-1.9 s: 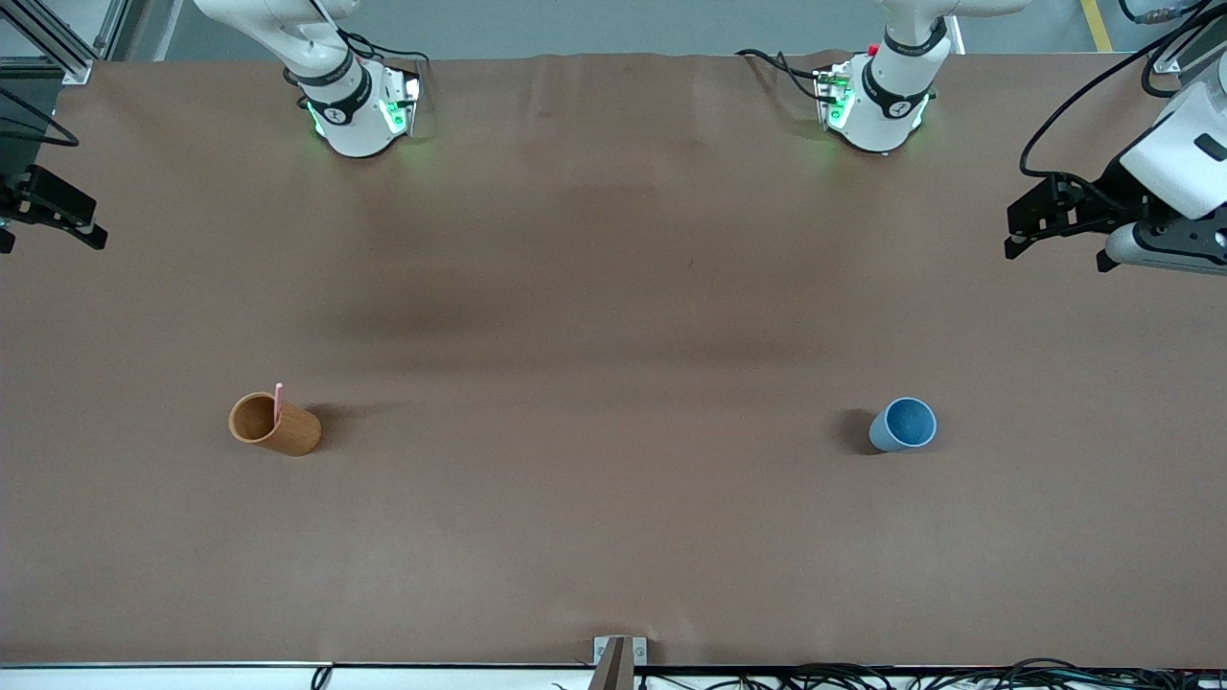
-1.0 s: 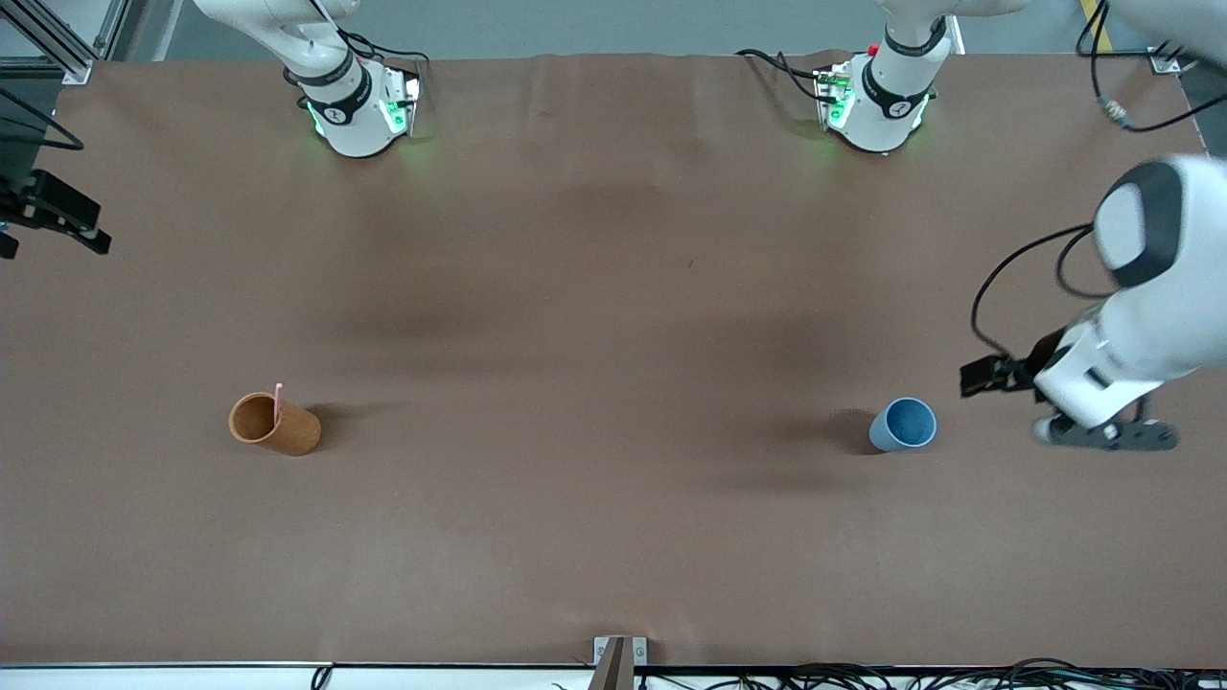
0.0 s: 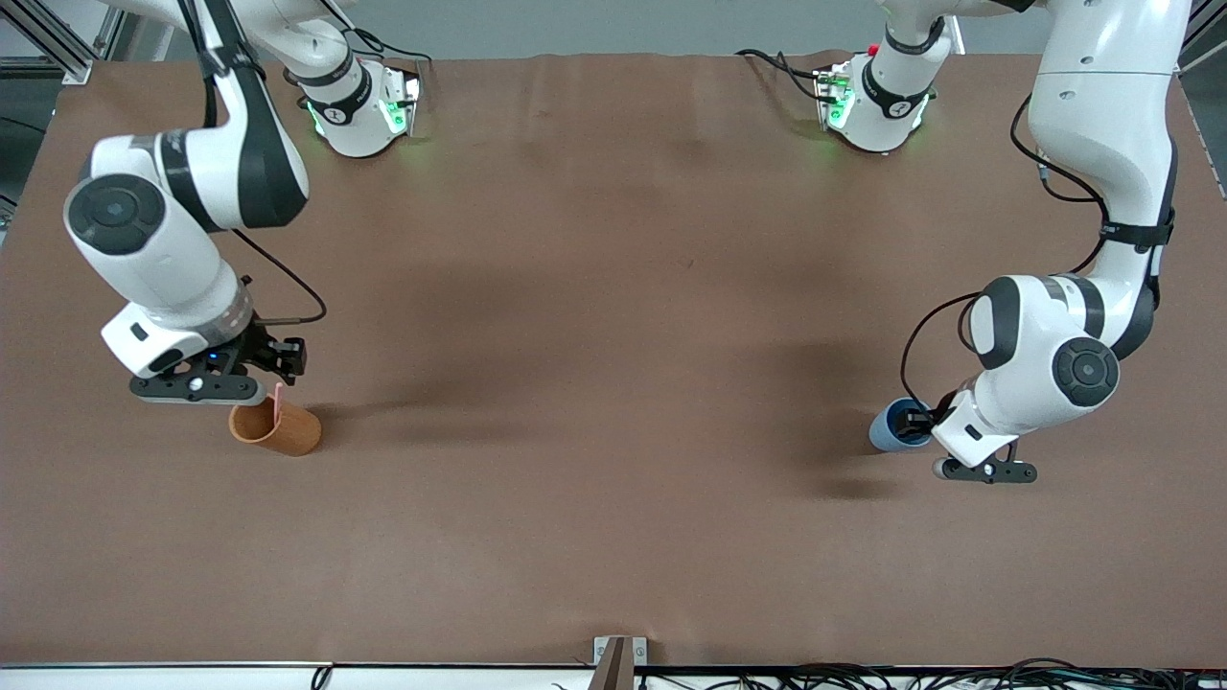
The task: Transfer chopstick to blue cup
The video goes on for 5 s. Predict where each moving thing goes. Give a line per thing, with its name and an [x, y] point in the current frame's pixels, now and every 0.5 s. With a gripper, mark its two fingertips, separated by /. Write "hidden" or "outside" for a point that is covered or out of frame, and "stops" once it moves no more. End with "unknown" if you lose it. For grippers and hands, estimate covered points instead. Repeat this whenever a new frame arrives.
blue cup: [903, 426] [837, 412] [771, 399] [685, 379] [643, 372] stops
pink chopstick: [276, 412] [276, 412] [276, 412] [276, 412] [275, 413] [275, 413] [276, 412] [265, 403] [248, 388] [230, 373] [317, 360]
robot's left gripper: [900, 433]/[941, 435] [914, 436]/[917, 436] [839, 420]/[842, 419] [684, 368]/[687, 368] [663, 368]/[666, 367] [654, 370]/[658, 369] [652, 391]/[690, 378] [774, 377]/[841, 369] [927, 328]/[1005, 337] [994, 254]/[1081, 267] [990, 251]/[1074, 264]
robot's right gripper: [243, 378]/[289, 379] [261, 381]/[296, 384] [262, 387]/[288, 390] [261, 391]/[273, 392] [257, 393]/[265, 393] [251, 388]/[269, 390] [266, 379]/[292, 383] [263, 381]/[277, 383] [257, 384]/[264, 385] [190, 352]/[197, 353] [268, 314]/[275, 315]

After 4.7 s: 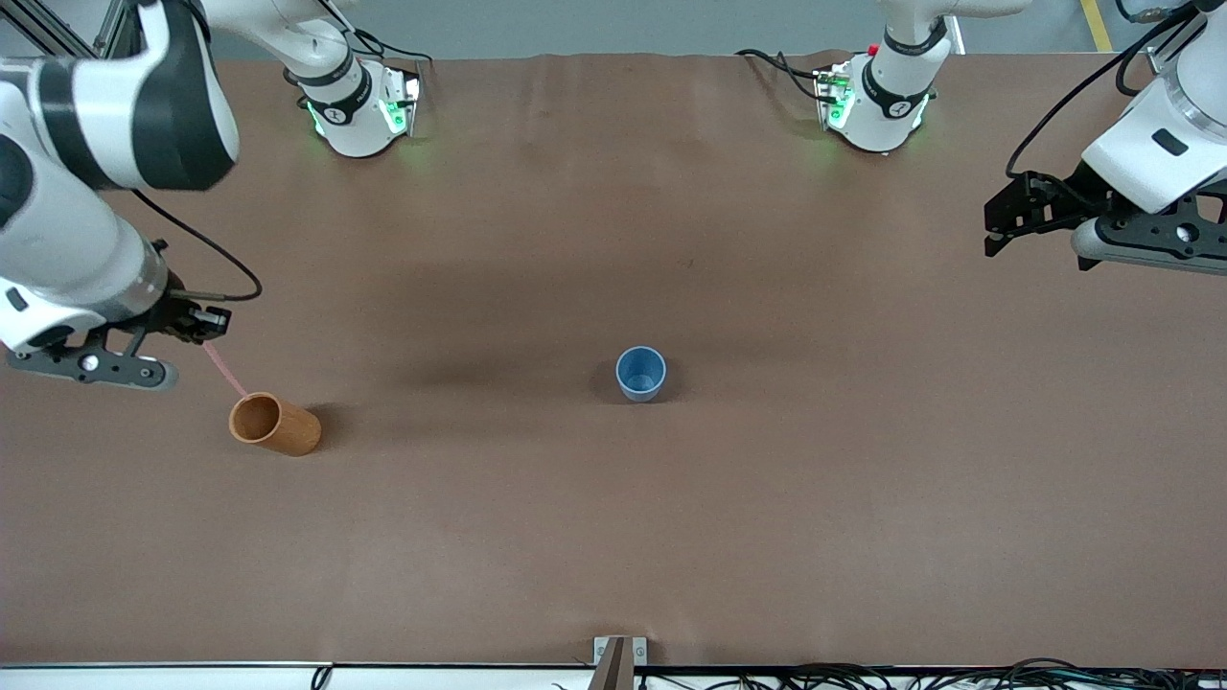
pink chopstick: [224, 368] [366, 357] [508, 345] [627, 336] [629, 342] [633, 347] [635, 350] [631, 341] stops
robot's right gripper: [191, 335]/[199, 336] [324, 302]/[330, 303] [522, 288]/[528, 290] [621, 291]/[626, 293] [621, 301]/[627, 303] [623, 316]/[644, 323] [580, 330]/[633, 350] [336, 324]/[407, 342] [147, 263]/[219, 276] [77, 200]/[150, 209] outside/[68, 234]

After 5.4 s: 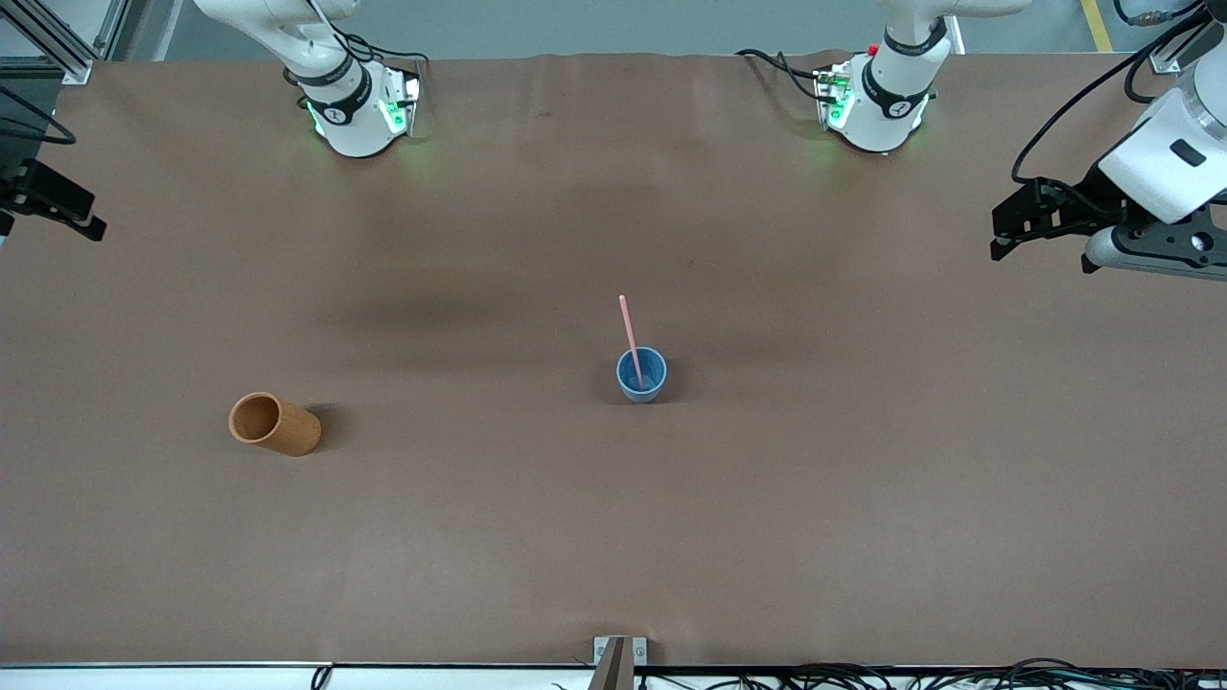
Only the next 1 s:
robot's right gripper: [16, 228]/[102, 233] [40, 231]/[127, 228] [33, 233]/[120, 229]

